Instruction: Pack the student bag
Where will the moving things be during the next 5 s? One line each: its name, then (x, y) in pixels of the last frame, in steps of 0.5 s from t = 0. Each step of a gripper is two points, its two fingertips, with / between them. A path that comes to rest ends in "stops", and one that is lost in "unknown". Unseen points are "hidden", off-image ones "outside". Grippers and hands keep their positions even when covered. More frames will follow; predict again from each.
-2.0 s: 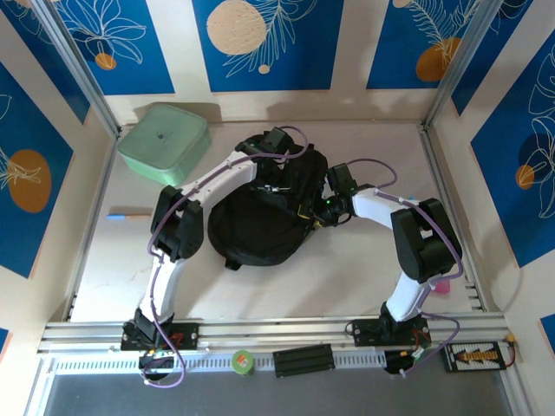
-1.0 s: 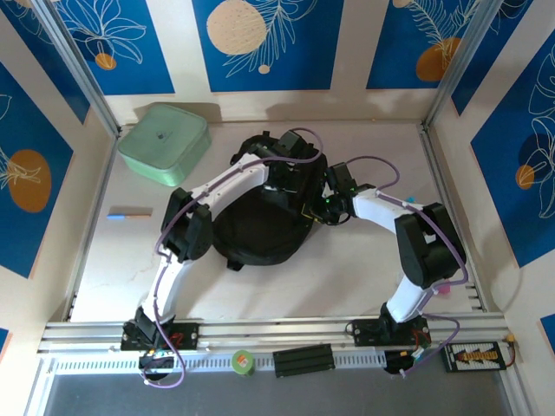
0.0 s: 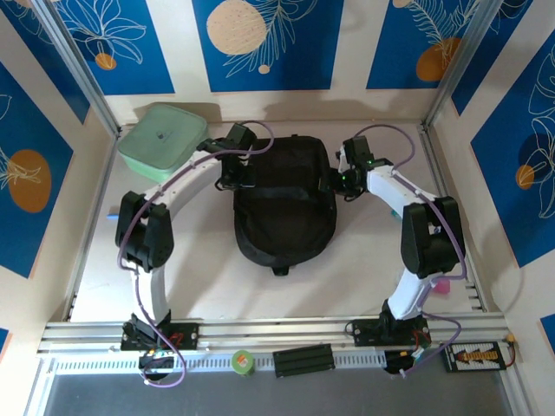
black backpack: (284, 201) (284, 201) (288, 202) (294, 203) (294, 203) (294, 203) (294, 203) (294, 203) (299, 203) (304, 203) (307, 204)
orange pen with blue cap: (128, 217) (128, 217) (129, 216) (126, 211) (128, 206) (187, 205) (271, 198) (297, 191) (311, 194) (324, 197) (328, 200)
robot's left gripper: (243, 184)/(247, 184) (167, 195)/(190, 183) (131, 217)/(146, 204) (128, 216)/(136, 207) (131, 214)/(132, 213) (189, 211)/(189, 211) (283, 203)/(283, 203) (294, 199)/(295, 199) (262, 210)/(281, 210) (283, 237)/(300, 239) (263, 183)/(281, 187)
robot's right gripper: (325, 187)/(336, 189) (282, 198)/(300, 201) (293, 224)/(310, 229) (306, 221)/(324, 227) (307, 220)/(324, 226) (305, 204)/(321, 212) (292, 179)/(304, 190) (293, 183)/(297, 187) (314, 187)/(315, 189) (330, 194)/(332, 196) (320, 185)/(322, 187)

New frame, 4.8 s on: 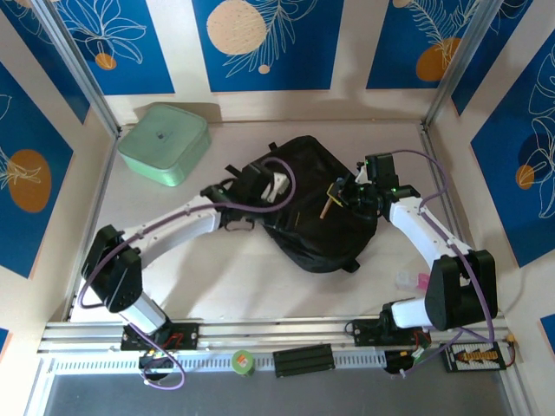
orange pen with blue cap: (332, 198) (321, 201) (310, 204) (306, 211) (309, 217) (312, 214) (313, 212) (313, 212) (313, 212) (321, 204) (329, 195)
robot's left gripper: (273, 213)/(293, 218) (262, 187)/(275, 187) (261, 198)/(272, 195) (272, 202)/(277, 200) (277, 201)/(277, 201) (268, 215)/(272, 213) (267, 177)/(283, 180) (269, 184)/(287, 193) (269, 190)/(270, 191) stops
robot's right gripper: (330, 194)/(332, 195) (303, 188)/(305, 190) (299, 198)/(301, 199) (303, 209)/(305, 210) (309, 220)/(311, 221) (307, 212)/(309, 213) (312, 210)/(314, 211) (311, 210)/(313, 211) (312, 210)/(314, 211) (318, 204)/(320, 205) (329, 191)/(332, 192)

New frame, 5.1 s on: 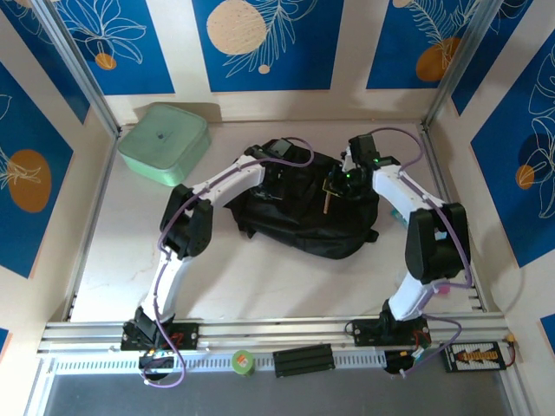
orange pen with blue cap: (330, 193) (331, 192) (332, 190) (319, 190) (305, 201) (305, 206) (301, 198) (297, 190) (295, 187) hidden hidden
robot's right gripper: (327, 189)/(330, 190) (319, 204)/(332, 207) (326, 211)/(328, 211) (309, 196)/(311, 197) (308, 212)/(310, 213) (303, 214)/(305, 214) (296, 196)/(303, 198) (303, 204)/(306, 205) (297, 196)/(300, 197) (290, 198)/(298, 199) (295, 202)/(302, 204)

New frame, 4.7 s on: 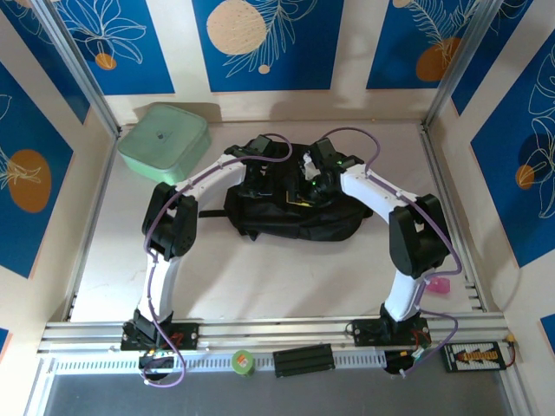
black backpack: (297, 192) (297, 192) (296, 191) (293, 185) (296, 187) (308, 196) (309, 197) (308, 197) (297, 193) (292, 191) (291, 191)
orange pen with blue cap: hidden hidden hidden hidden (296, 181) (306, 187) (306, 188) hidden hidden hidden (296, 188)
robot's left gripper: (259, 195)/(261, 196) (259, 195)/(261, 196) (259, 195)/(261, 195) (260, 193)/(268, 193) (249, 215)/(263, 211) (249, 198)/(260, 191) (265, 211)/(278, 202) (271, 227)/(282, 221) (270, 231)/(280, 227) stops
robot's right gripper: (291, 201)/(299, 202) (298, 203)/(306, 204) (298, 200)/(299, 200) (301, 186)/(312, 188) (327, 202)/(340, 206) (311, 220)/(323, 226) (300, 193)/(310, 199) (304, 197)/(305, 198) (293, 198)/(294, 198) (290, 196)/(291, 196) (296, 191)/(311, 194)

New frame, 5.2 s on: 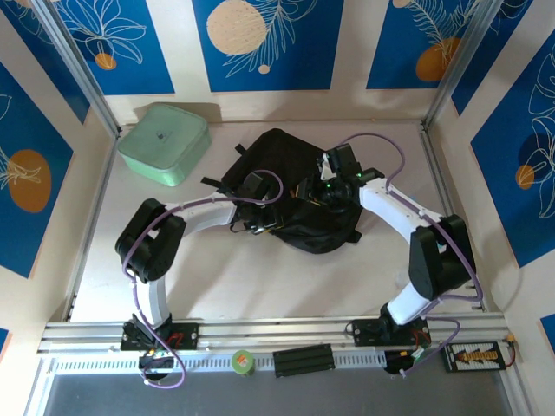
robot's left gripper: (270, 230)/(279, 227) (271, 229)/(279, 227) (266, 225)/(277, 221) (231, 221)/(243, 213) (225, 220)/(237, 212) (225, 221)/(237, 213) (229, 222)/(241, 213) (244, 218)/(254, 210) (268, 206)/(275, 200) (267, 207)/(267, 207) (269, 204)/(270, 203)
robot's right gripper: (300, 195)/(311, 199) (291, 197)/(293, 198) (292, 185)/(299, 187) (268, 191)/(279, 186) (263, 210)/(274, 197) (273, 207)/(277, 202) (273, 204)/(278, 198) (275, 198)/(276, 198) (280, 193)/(280, 192) (301, 172)/(301, 172) (322, 157)/(323, 157)

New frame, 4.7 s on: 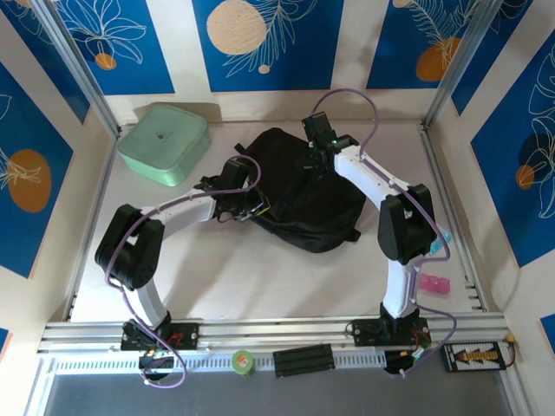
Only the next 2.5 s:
black backpack: (293, 191) (294, 190) (295, 189) (293, 187) (283, 184) (281, 184)
robot's left gripper: (266, 208)/(266, 208) (257, 196)/(272, 189) (153, 192)/(185, 182) (151, 204)/(183, 202) (162, 201)/(192, 201) (161, 198)/(192, 199)
robot's right gripper: (316, 156)/(317, 156) (325, 153)/(347, 157) (390, 173)/(419, 188) (375, 198)/(405, 206) (360, 193)/(389, 196) (359, 191)/(388, 194)

